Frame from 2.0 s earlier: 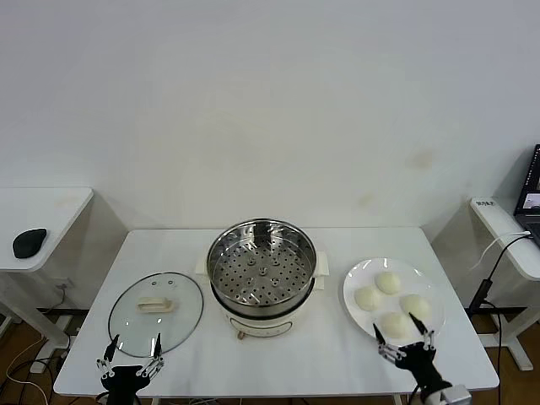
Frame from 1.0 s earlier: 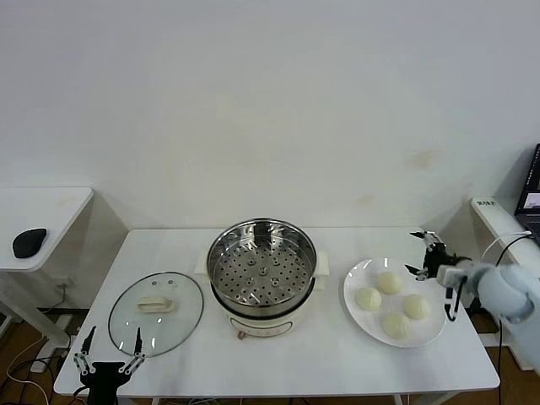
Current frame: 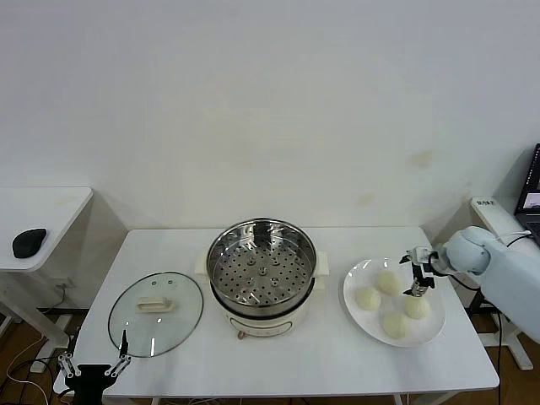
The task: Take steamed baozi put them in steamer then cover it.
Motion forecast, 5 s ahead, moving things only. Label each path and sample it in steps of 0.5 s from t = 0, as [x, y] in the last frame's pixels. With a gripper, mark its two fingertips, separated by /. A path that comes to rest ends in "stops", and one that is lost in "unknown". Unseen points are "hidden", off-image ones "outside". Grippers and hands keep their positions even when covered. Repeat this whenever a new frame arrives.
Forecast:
white baozi: [388, 283] [388, 283] [388, 283] [388, 281] [369, 259] [338, 222] [290, 218] [264, 237] [262, 243] stops
robot's left gripper: [79, 330]/[124, 331] [74, 332]/[119, 333] [73, 332]/[119, 333] [71, 331]/[116, 332] [72, 326]/[117, 328] [69, 322]/[115, 324] [57, 325]/[105, 325] [49, 327]/[99, 326] [48, 327]/[97, 326] [47, 326]/[97, 325] [55, 321]/[104, 322]
robot's right gripper: [398, 266]/[401, 294] [389, 266]/[395, 293] [387, 271]/[394, 295] [388, 273]/[393, 293] [379, 245]/[384, 266] [330, 199]/[339, 222] [270, 214]/[285, 234] [252, 233]/[272, 247] [250, 234]/[276, 248] [264, 217]/[288, 238] [331, 230]/[349, 259]

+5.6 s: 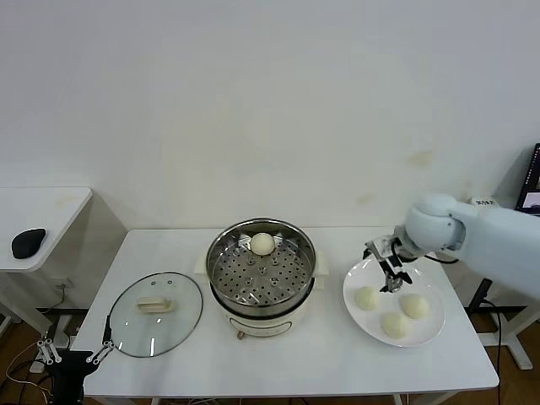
white baozi: [368, 298] [368, 298] [368, 298] [368, 297] [367, 294] [367, 298] [367, 298] [340, 259] [314, 221] [279, 240] [243, 259]
robot's right gripper: [369, 265]/[382, 296] [372, 278]/[383, 308] [371, 288]/[380, 317] [366, 287]/[373, 313] [369, 285]/[375, 310] [368, 288]/[374, 313] [369, 289]/[373, 305] [358, 248]/[362, 266] [297, 214]/[301, 234] [249, 237]/[252, 256] [240, 254]/[242, 272]

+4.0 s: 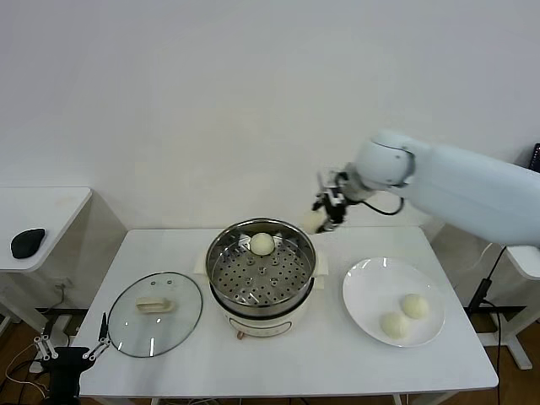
white baozi: [314, 221] [279, 240] [243, 259] [236, 264] stops
white baozi: [395, 325] [395, 325] [395, 325] [395, 325] [395, 325] [395, 325] [395, 325] [395, 325] [395, 325] [394, 319] [392, 313]
robot's left gripper: [56, 311]/[104, 314] [50, 314]/[99, 315] [51, 315]/[100, 316] [51, 315]/[99, 316] [54, 309]/[102, 311] [65, 312]/[112, 316] [70, 318]/[116, 322] [61, 322]/[107, 326] stops
robot's right gripper: [297, 214]/[301, 234] [249, 237]/[252, 256] [240, 254]/[242, 272] [240, 249]/[242, 278] [286, 228]/[293, 259] [367, 262]/[380, 295] [402, 299]/[416, 332] [402, 313]/[414, 345] [395, 313]/[405, 344] [394, 313]/[401, 339] [391, 312]/[397, 333]

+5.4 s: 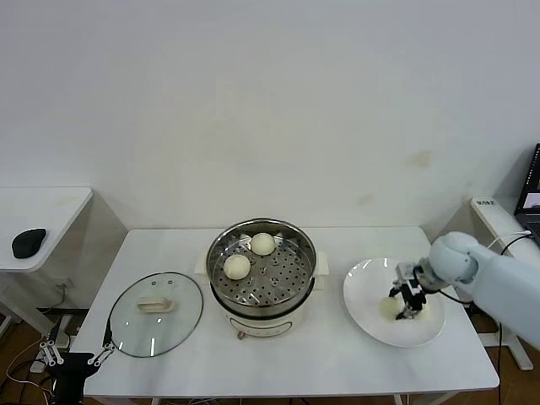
white baozi: [391, 308] [368, 246] [294, 235] [260, 267] [260, 285] [259, 291] stops
robot's left gripper: [62, 317]/[108, 320] [62, 314]/[108, 317] [53, 313]/[101, 314] [49, 313]/[98, 313] [48, 315]/[97, 314] [51, 314]/[99, 314] [52, 307]/[100, 309] [61, 305]/[108, 308] [60, 312]/[107, 315] [54, 316]/[102, 318] [54, 315]/[101, 317]
robot's right gripper: [390, 293]/[396, 313] [358, 230]/[364, 251] [283, 231]/[294, 251] [253, 264]/[271, 277] [249, 281]/[270, 291] [250, 277]/[281, 291] [285, 241]/[309, 267] [363, 247]/[379, 277] [403, 273]/[417, 304] [412, 287]/[423, 317] [411, 292]/[420, 319]

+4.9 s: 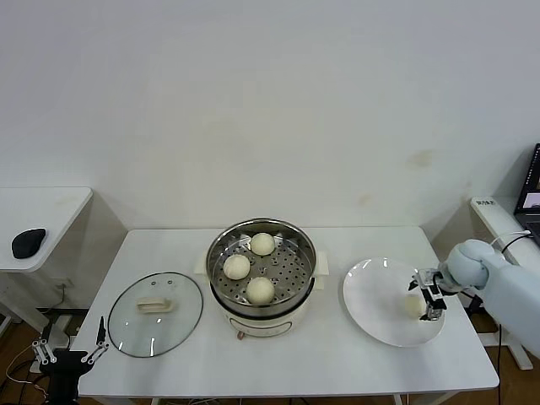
white baozi: [415, 306] [415, 304] [413, 289] [371, 244] [309, 240] [286, 253] [289, 262] stops
robot's left gripper: [54, 315]/[101, 318] [54, 315]/[101, 317] [54, 311]/[102, 313] [63, 302]/[109, 305] [63, 304]/[110, 307] [62, 306]/[109, 308] [60, 306]/[107, 308] [60, 307]/[107, 308] [64, 307]/[111, 309] [69, 309]/[115, 309] [86, 308]/[128, 310]
robot's right gripper: [411, 291]/[420, 319] [414, 295]/[420, 316] [412, 281]/[418, 300] [366, 229]/[372, 250] [301, 231]/[306, 253] [285, 244]/[289, 265] [290, 252]/[293, 273] [290, 251]/[292, 274] [291, 234]/[292, 266] [300, 217]/[286, 248] [347, 216]/[318, 236]

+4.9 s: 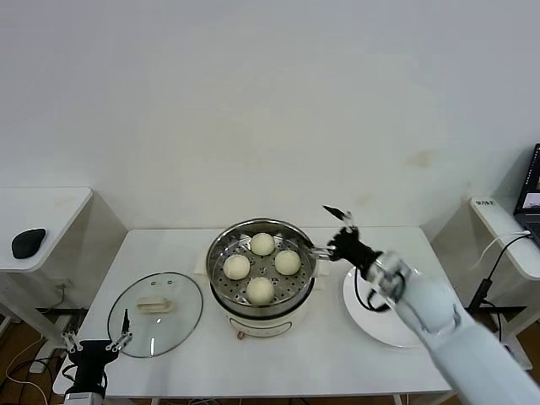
glass lid with cream handle: [155, 315] [155, 315] [155, 315] [155, 315] [154, 314] [147, 311] [141, 309] [147, 299] [172, 279] [197, 259] [227, 254]
robot's left gripper: [82, 309]/[125, 310] [105, 304]/[138, 319] [132, 296]/[145, 318] [137, 284]/[145, 306] [145, 275]/[152, 296] [148, 280]/[152, 291] [144, 283]/[145, 285] [121, 269]/[122, 271] [121, 236]/[122, 238] [179, 223]/[180, 226] [223, 211]/[223, 214]
robot's right gripper: [330, 209]/[303, 233] [424, 269]/[389, 276] [459, 308]/[420, 309] [462, 325]/[423, 324] [463, 333]/[424, 331] [459, 334]/[420, 332] [453, 332]/[414, 331] [444, 327]/[405, 328] [436, 327]/[398, 329] [424, 327]/[387, 331] [417, 329]/[380, 334]

